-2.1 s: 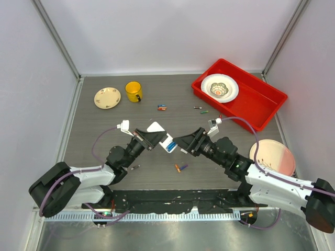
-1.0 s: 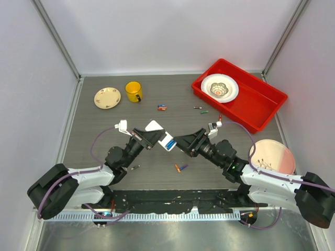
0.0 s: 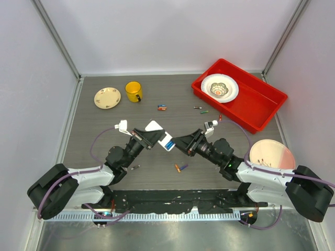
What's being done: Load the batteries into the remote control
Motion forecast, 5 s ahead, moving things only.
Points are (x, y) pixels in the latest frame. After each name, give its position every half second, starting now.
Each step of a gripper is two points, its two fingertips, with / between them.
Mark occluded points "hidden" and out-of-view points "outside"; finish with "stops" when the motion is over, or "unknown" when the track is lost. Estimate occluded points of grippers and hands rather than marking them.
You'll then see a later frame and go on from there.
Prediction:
robot's right gripper: (172, 140)/(172, 142) (171, 139)/(172, 141) (169, 137)/(170, 139) (167, 136)/(169, 137) (167, 136)/(169, 137) (167, 141)/(172, 143) (169, 142)/(171, 144) (169, 142)/(170, 143) (169, 140)/(171, 143) (167, 141)/(168, 142) (177, 137)/(183, 139)

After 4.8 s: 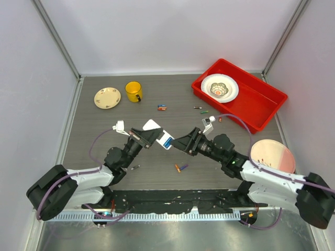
white remote control: (159, 134) (155, 144) (154, 150) (153, 153) stops
blue battery: (167, 142) (161, 152) (159, 160) (158, 163) stops
blue battery: (169, 144) (163, 155) (160, 162) (159, 165) stops
robot's left gripper: (161, 128)/(161, 128) (157, 136)/(157, 135) (158, 145)/(158, 145) (156, 148)/(156, 148) stops
robot's right gripper: (171, 141)/(175, 144) (188, 146)/(199, 147) (187, 150)/(201, 146) (182, 149)/(197, 142) (183, 152)/(197, 145) (183, 147)/(198, 141) (181, 147)/(195, 141) (181, 147)/(193, 143) (181, 148)/(193, 144) stops

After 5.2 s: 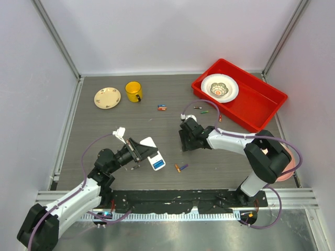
white battery cover: hidden (175, 119) (175, 119) (175, 119) (175, 119) (175, 122) (176, 128) (178, 132) stops
robot's right gripper: (184, 149)/(192, 146) (184, 150)/(194, 147) (173, 125)/(186, 123) (174, 112)/(182, 112) (178, 111)/(179, 111) (175, 114)/(175, 114) (172, 125)/(172, 125) (166, 128)/(178, 125) (173, 134)/(186, 129) (175, 137)/(187, 131) (175, 135)/(186, 129)

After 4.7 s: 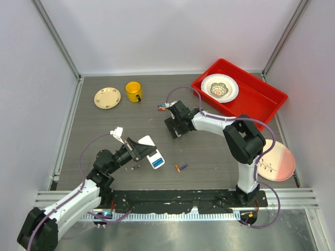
white remote control: (151, 152) (151, 152) (151, 152) (152, 152) (152, 153) (152, 153) (152, 153) (152, 153) (152, 153) (154, 149) (159, 145)
blue battery: (157, 161) (157, 161) (157, 161) (158, 162) (158, 162) (158, 162) (158, 162) (158, 162) (158, 162) (160, 157) (165, 152)
blue battery: (158, 163) (158, 163) (158, 163) (159, 164) (159, 164) (159, 164) (159, 164) (159, 164) (159, 164) (162, 160) (166, 154)
robot's left gripper: (155, 147)/(155, 146) (155, 147)/(155, 146) (155, 147)/(155, 146) (155, 147)/(155, 146) (155, 147)/(156, 147) (155, 147)/(156, 147) (155, 147)/(156, 147) (155, 147)/(156, 147) (155, 147)/(156, 147) (157, 145)/(158, 144) (161, 139)/(162, 138)
robot's right gripper: (174, 136)/(186, 129) (176, 133)/(188, 128) (177, 133)/(187, 128) (177, 134)/(186, 129) (178, 134)/(186, 129) (177, 132)/(185, 130) (175, 134)/(187, 131) (177, 134)/(186, 131) (177, 134)/(186, 132) (184, 137)/(193, 134) (179, 150)/(189, 144)

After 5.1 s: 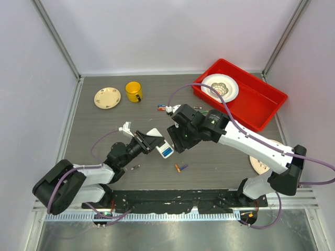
white remote control: (160, 143) (161, 143) (161, 144) (161, 144) (161, 144) (161, 144) (161, 143) (160, 142) (160, 143) (156, 144) (150, 145)
white battery cover: hidden (175, 154) (173, 153) (172, 153) (172, 153) (172, 153) (172, 152) (172, 153) (173, 154) (186, 150) (187, 144)
blue battery: (166, 151) (167, 152) (167, 153) (167, 153) hidden hidden hidden hidden hidden (163, 151) (159, 152)
blue battery: (167, 153) (169, 154) (169, 155) (169, 155) hidden hidden hidden hidden hidden (165, 153) (160, 154)
robot's left gripper: (163, 138)/(163, 137) (165, 138)/(165, 137) (166, 139)/(166, 138) (166, 139)/(166, 138) (166, 140)/(167, 138) (166, 139)/(166, 138) (166, 137)/(166, 136) (165, 136)/(166, 136) (166, 137)/(166, 136) (158, 139)/(158, 138) (152, 139)/(152, 138)
robot's right gripper: (177, 150)/(186, 144) (172, 158)/(181, 151) (170, 157)/(178, 150) (170, 156)/(178, 149) (170, 157)/(178, 150) (170, 157)/(178, 150) (170, 157)/(178, 150) (170, 155)/(178, 148) (170, 158)/(178, 151) (186, 152)/(195, 148) (184, 146)/(193, 143)

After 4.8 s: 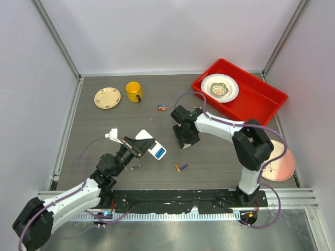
white remote control: (151, 145) (150, 145) (151, 146) (151, 146) (152, 147) (155, 146) (160, 141) (163, 143) stops
white battery cover: (186, 144) (188, 142) (187, 142) (187, 142) (189, 144) hidden (185, 161) (179, 157) (176, 154) stops
blue battery: (159, 152) (158, 153) (159, 153) (159, 154) (160, 155) (163, 153) (168, 150) (170, 152) hidden hidden hidden
blue battery: (161, 154) (159, 154) (160, 155) (161, 155) (161, 156) (164, 155) (169, 151) (171, 154) hidden hidden hidden
robot's left gripper: (153, 139)/(153, 138) (151, 140)/(152, 139) (152, 141)/(153, 140) (153, 141)/(154, 140) (153, 142)/(154, 141) (157, 142)/(158, 141) (163, 136)/(164, 135) (166, 138)/(167, 137) stops
robot's right gripper: (183, 147)/(192, 144) (185, 145)/(193, 142) (182, 145)/(196, 141) (182, 145)/(193, 141) (185, 146)/(193, 143) (184, 150)/(193, 145) (182, 164)/(190, 157) (175, 160)/(183, 153) (172, 158)/(180, 151) stops

